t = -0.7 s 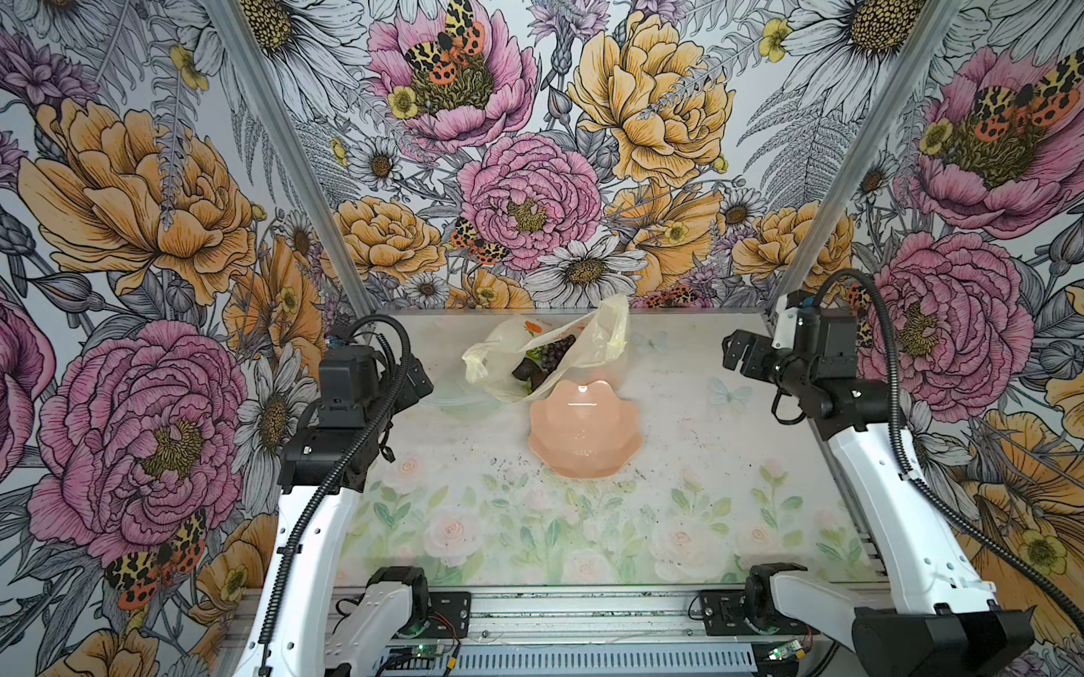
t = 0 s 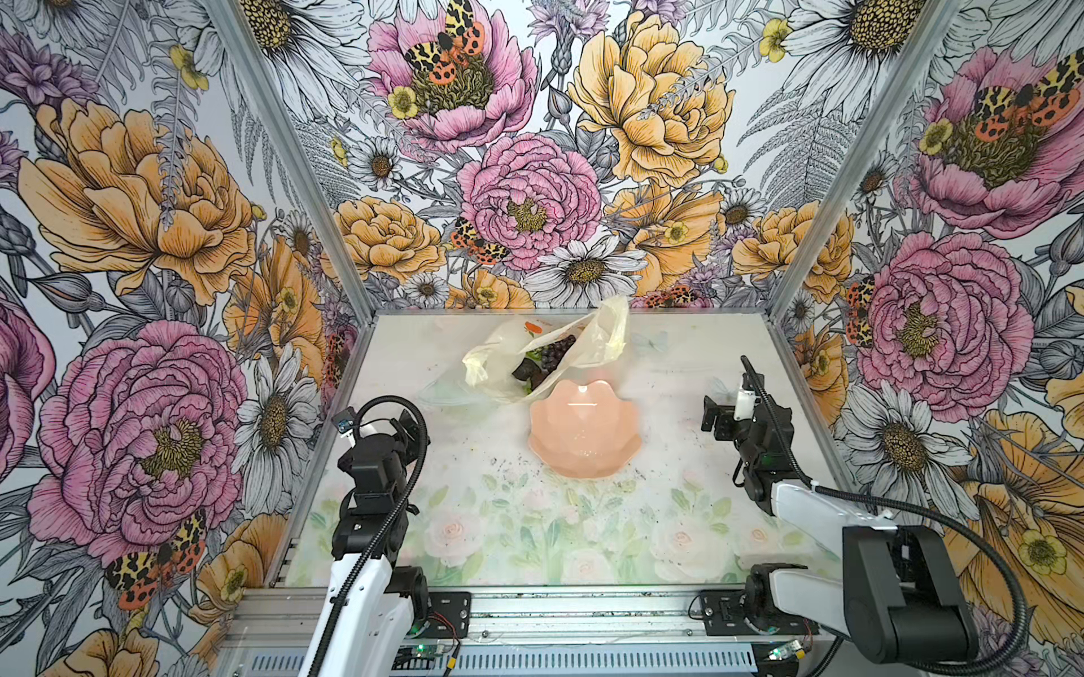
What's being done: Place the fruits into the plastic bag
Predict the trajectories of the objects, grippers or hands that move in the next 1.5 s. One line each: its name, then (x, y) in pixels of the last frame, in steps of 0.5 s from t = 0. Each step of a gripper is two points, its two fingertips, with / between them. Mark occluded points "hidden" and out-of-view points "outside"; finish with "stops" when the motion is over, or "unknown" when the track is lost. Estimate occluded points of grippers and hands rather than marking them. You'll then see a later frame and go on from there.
robot's left gripper: (362, 440)/(405, 413) (365, 437)/(406, 412) (387, 404)/(429, 390) (395, 400)/(438, 389)

